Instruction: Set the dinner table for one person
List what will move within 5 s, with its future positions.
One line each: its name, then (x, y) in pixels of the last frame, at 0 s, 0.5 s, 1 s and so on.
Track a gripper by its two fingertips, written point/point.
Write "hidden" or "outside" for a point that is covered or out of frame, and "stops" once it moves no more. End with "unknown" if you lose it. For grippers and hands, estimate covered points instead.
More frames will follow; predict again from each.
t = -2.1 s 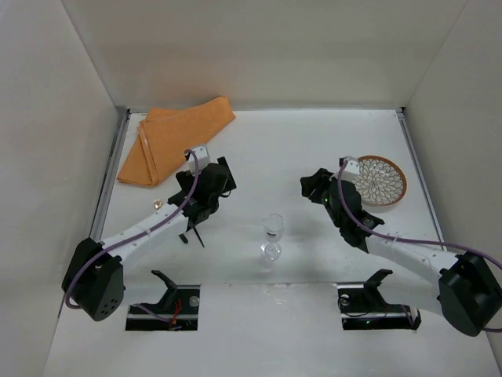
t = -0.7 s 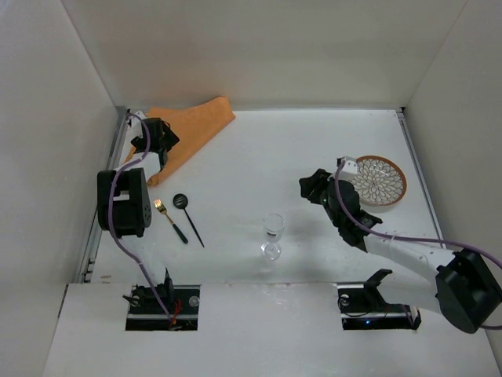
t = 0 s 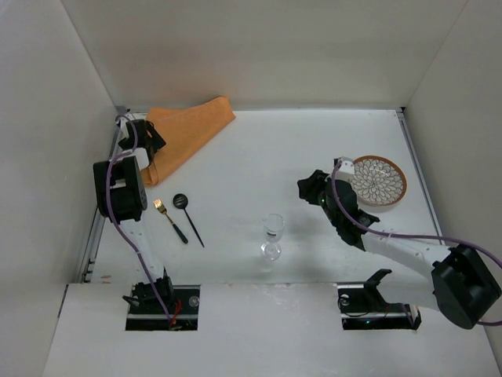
orange cloth placemat: (172, 139) (177, 136) (187, 133) (214, 139) (233, 158) (236, 158) (236, 158) (238, 158) (255, 156) (258, 160) (258, 160)
robot's left gripper: (143, 154)/(158, 143) (150, 147)/(158, 141) (174, 130)/(176, 129) (258, 135)/(261, 136) (260, 150)/(269, 153) (277, 164)/(284, 166) (255, 159)/(265, 158) (219, 167)/(230, 160) (214, 164)/(225, 157) (210, 166)/(222, 158) (201, 184)/(215, 176)
robot's right gripper: (299, 181)/(309, 183) (296, 183)/(306, 185) (293, 183)/(303, 185) (294, 183)/(304, 185) (293, 182)/(307, 185) (302, 166)/(320, 173) (278, 158)/(294, 169) (277, 150)/(283, 159) (299, 164)/(299, 164) (302, 180)/(313, 192) (301, 171)/(302, 172)

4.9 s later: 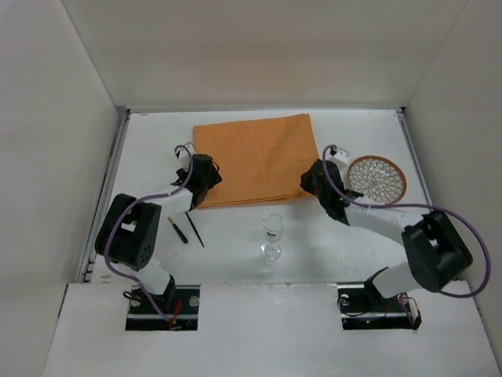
patterned plate with brown rim: (376, 181) (376, 181) (376, 181) (376, 181) (376, 181) (376, 181) (376, 181) (377, 180) (363, 170) (298, 143) (266, 139)
robot's left gripper: (200, 182)/(214, 175) (215, 198)/(222, 195) (220, 215)/(228, 212) (229, 199)/(236, 196) (221, 202)/(233, 198) (221, 192)/(239, 189) (221, 193)/(239, 192) (217, 192)/(234, 190) (209, 191)/(225, 188) (202, 190)/(218, 184) (202, 191)/(217, 185)
robot's right gripper: (303, 176)/(305, 176) (287, 151)/(288, 151) (302, 154)/(304, 155) (310, 159)/(312, 160) (323, 145)/(334, 152) (385, 175)/(396, 192) (394, 192)/(401, 209) (389, 197)/(390, 200) (396, 187)/(396, 187) (316, 142)/(316, 142) (286, 147)/(286, 147)

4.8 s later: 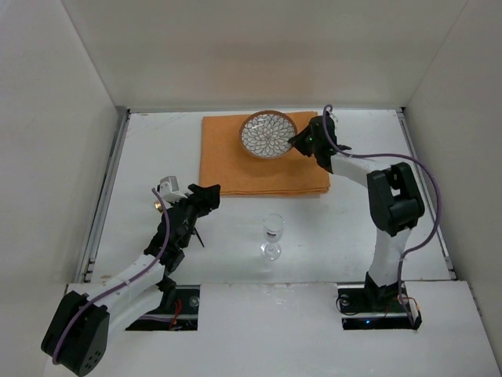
patterned plate with brown rim: (268, 134) (262, 147) stops
clear stemmed glass: (272, 236) (272, 236) (272, 236) (272, 236) (272, 236) (272, 236) (284, 194) (300, 138) (306, 106) (305, 109) (304, 113)
robot's left gripper: (202, 190)/(217, 185) (202, 191)/(218, 185) (203, 192)/(218, 186) (212, 197)/(222, 193) stops
robot's right gripper: (290, 141)/(290, 141) (280, 150)/(284, 153) (291, 137)/(305, 146) (297, 171)/(299, 171) (278, 216)/(286, 211) (276, 219)/(281, 215) (287, 192)/(287, 192) (324, 105)/(325, 105) (319, 90)/(319, 90) (318, 94)/(318, 94) (316, 100)/(316, 100)

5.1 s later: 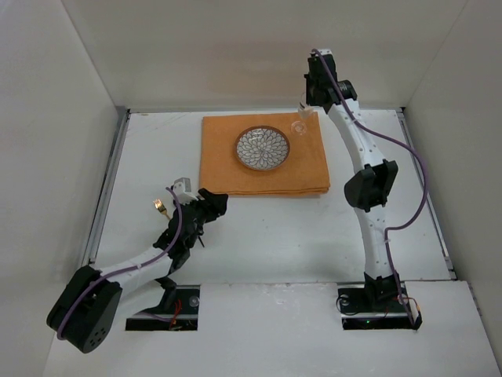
black spoon: (188, 218) (188, 218) (188, 218) (188, 218) (188, 218) (188, 218) (188, 218) (188, 218) (188, 218) (229, 190) (287, 160)
robot's left gripper: (213, 198)/(225, 194) (213, 198)/(226, 194) (213, 199)/(226, 195) (212, 199)/(225, 195) (208, 193)/(218, 189) (188, 210)/(199, 206) (185, 224)/(195, 219) (189, 224)/(195, 221) (188, 222)/(191, 221) (230, 184)/(233, 183) (294, 153)/(297, 153)
robot's right gripper: (316, 100)/(316, 100) (309, 96)/(317, 96) (310, 92)/(320, 92) (315, 74)/(328, 75) (323, 93)/(323, 93) (307, 182)/(310, 182) (303, 189)/(306, 189) (298, 190)/(303, 190) (308, 186)/(315, 186) (323, 184)/(332, 188) (328, 183)/(337, 188)

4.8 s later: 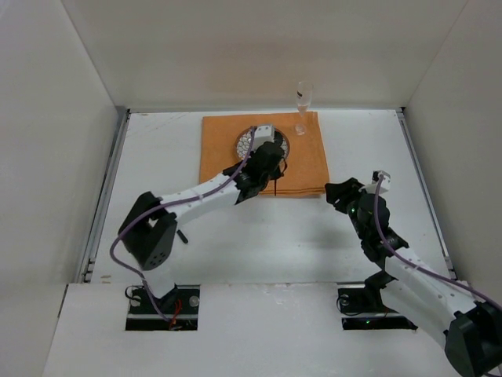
black spoon: (276, 166) (303, 152) (304, 152) (303, 156) stops
robot's left gripper: (274, 165)/(277, 165) (304, 155)/(306, 154) (303, 155)/(306, 155) (302, 160)/(305, 159) (301, 162)/(305, 161) (299, 162)/(309, 160) (249, 162)/(261, 160) (171, 224)/(185, 216) (171, 232)/(180, 226) (176, 232)/(181, 228) (180, 227)/(183, 225)

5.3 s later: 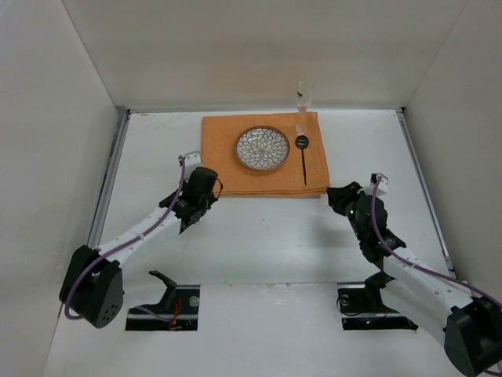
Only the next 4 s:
robot's left gripper: (203, 193)/(207, 192) (223, 169)/(227, 168) (221, 169)/(224, 169) (219, 172)/(223, 172) (215, 171)/(224, 171) (200, 166)/(227, 162) (179, 200)/(206, 189) (169, 223)/(193, 206) (168, 227)/(191, 210)

